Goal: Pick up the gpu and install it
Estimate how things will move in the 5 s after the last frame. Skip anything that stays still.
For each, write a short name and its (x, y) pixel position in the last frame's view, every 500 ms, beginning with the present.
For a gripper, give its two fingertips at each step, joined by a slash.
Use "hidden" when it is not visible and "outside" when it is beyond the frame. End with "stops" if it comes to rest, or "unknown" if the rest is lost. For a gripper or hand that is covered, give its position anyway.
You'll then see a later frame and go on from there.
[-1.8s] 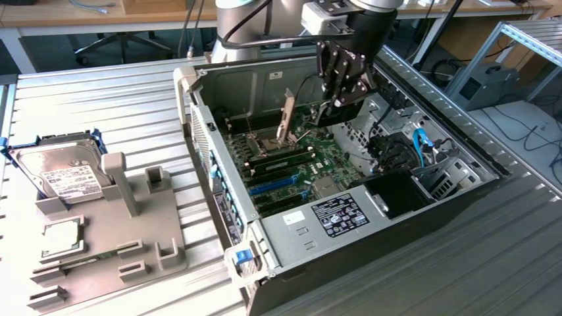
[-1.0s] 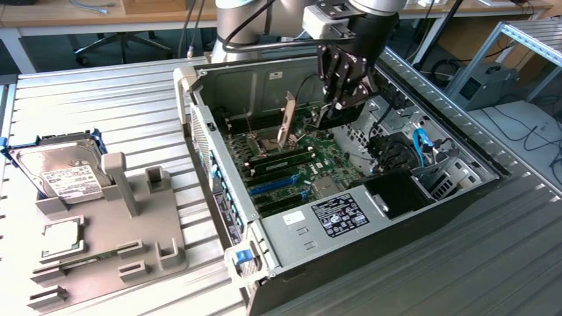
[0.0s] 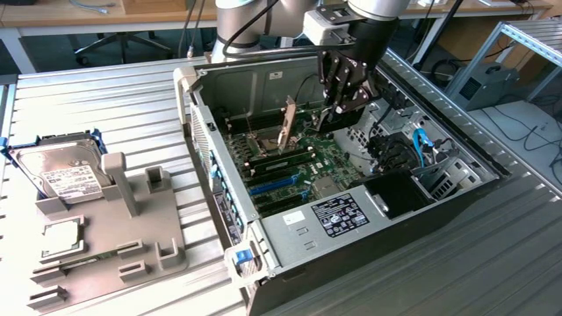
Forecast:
graphics card with black fan: (321, 120) (321, 122) (321, 123) (321, 124) (321, 125) (321, 126) (321, 127) (320, 129) stops
gripper: (328, 112)/(333, 118) (329, 113)/(334, 119) (329, 114)/(334, 120) (328, 115)/(333, 121) (328, 116)/(333, 122) (327, 117)/(332, 123) (327, 118)/(332, 124) (327, 119)/(332, 126) (326, 120)/(331, 127) stops

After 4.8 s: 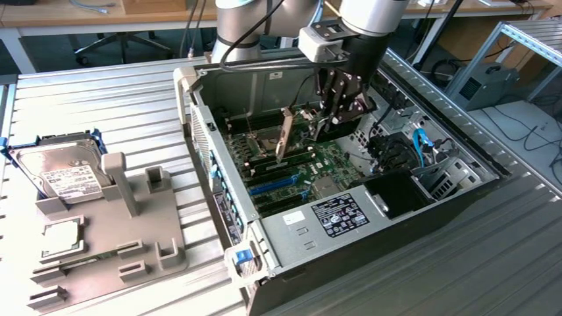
graphics card with black fan: (319, 131) (316, 133) (314, 134) (312, 136) (310, 138) (308, 139) (307, 141) (305, 143) (303, 144) (299, 146) (297, 147)
gripper: (325, 122)/(330, 129) (322, 124)/(328, 130) (321, 126)/(326, 132) (320, 127)/(324, 133) (318, 130)/(323, 136) (317, 132)/(321, 139) (315, 134)/(319, 140) (313, 135)/(317, 141) (311, 136)/(315, 142) (307, 137)/(312, 144) (303, 139)/(307, 146)

